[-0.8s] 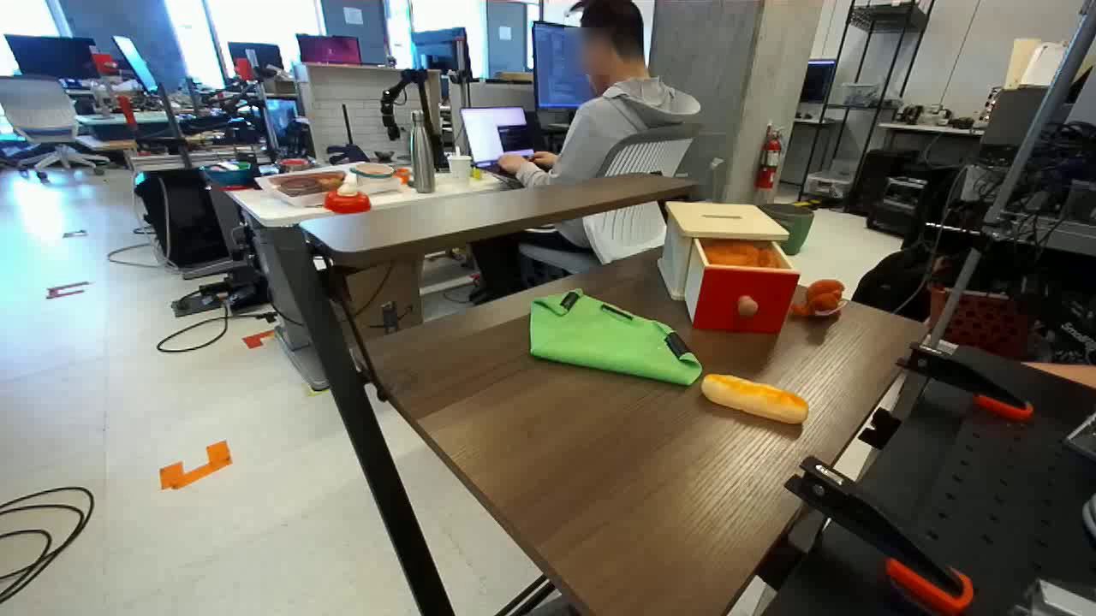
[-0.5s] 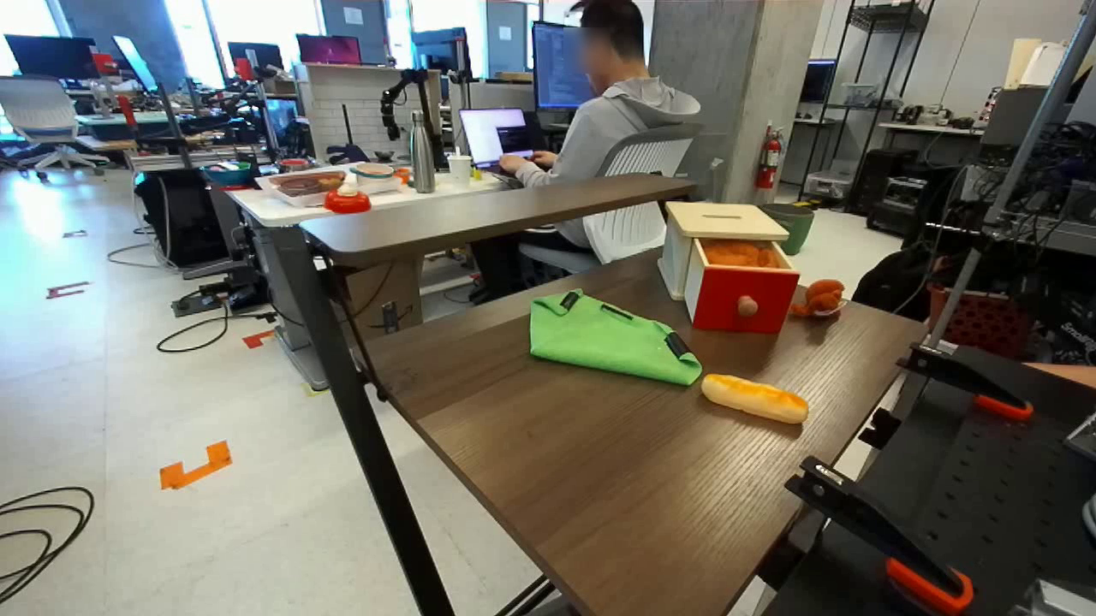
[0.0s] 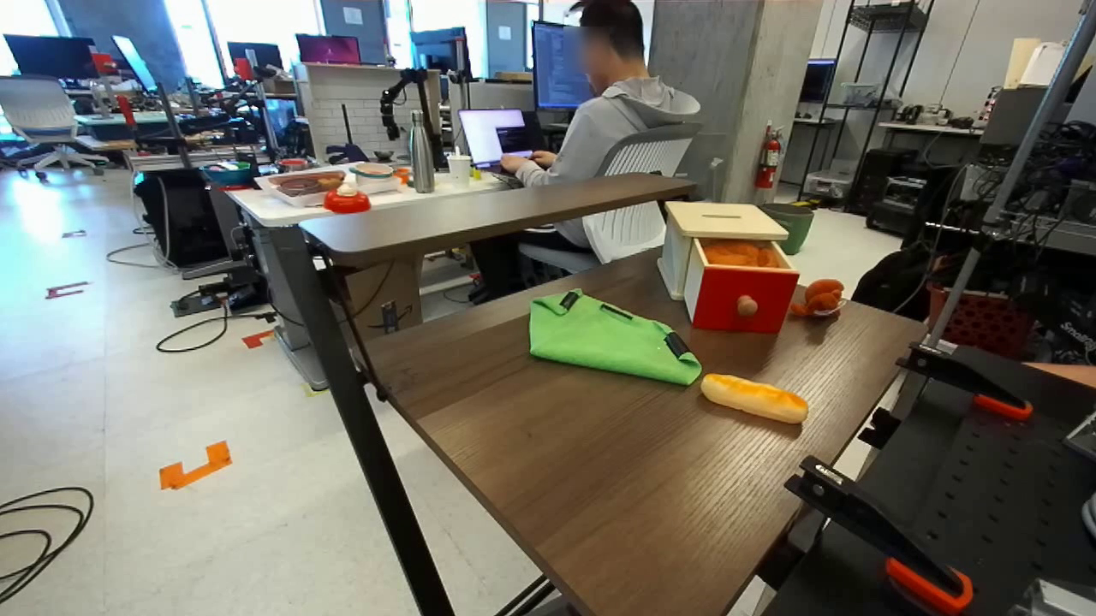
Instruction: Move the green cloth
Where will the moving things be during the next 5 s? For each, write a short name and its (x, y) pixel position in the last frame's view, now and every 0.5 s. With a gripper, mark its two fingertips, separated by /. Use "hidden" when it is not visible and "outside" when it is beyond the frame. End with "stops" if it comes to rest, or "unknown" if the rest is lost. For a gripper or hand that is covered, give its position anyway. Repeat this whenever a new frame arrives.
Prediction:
green cloth: (606, 341) (606, 341) (606, 341) (606, 341) (606, 341) (606, 341) (606, 341) (606, 341) (608, 342) (608, 348) (601, 365)
gripper: outside outside (827, 69)/(829, 72) (726, 139)/(712, 154) (669, 187)/(652, 211) (645, 236)/(631, 266) (642, 272)/(628, 303) (639, 299)/(625, 331) (638, 315)/(626, 347) (639, 326)/(634, 363) (631, 350)/(637, 395)

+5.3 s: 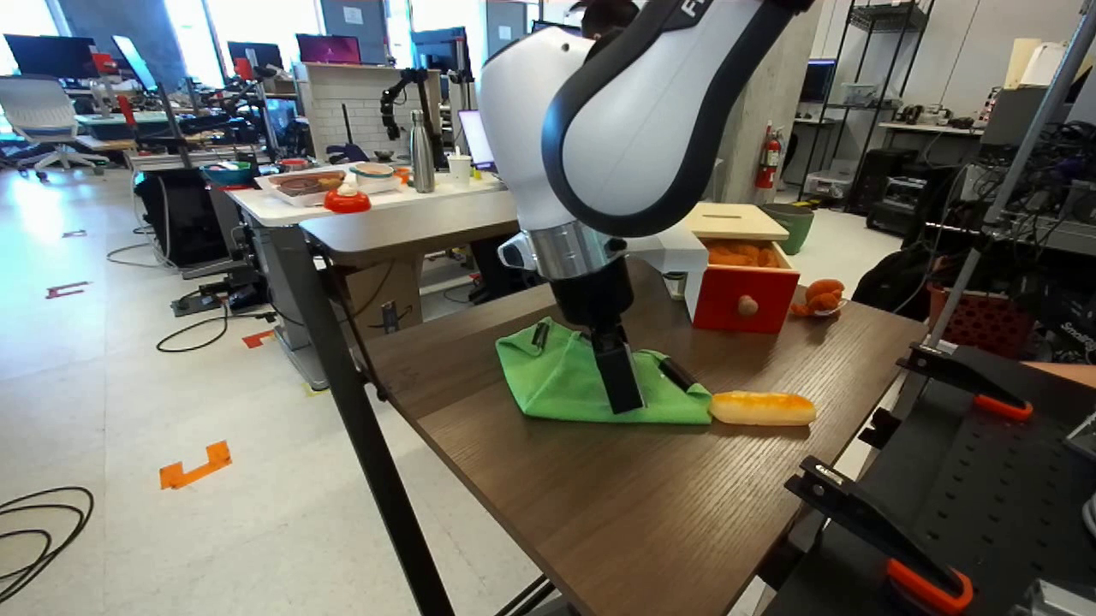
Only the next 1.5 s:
green cloth: (592, 380) (578, 411) (571, 440) (574, 452)
gripper: (621, 369)/(634, 417) (606, 391)/(626, 445) (600, 415)/(628, 477) (594, 387)/(620, 450)

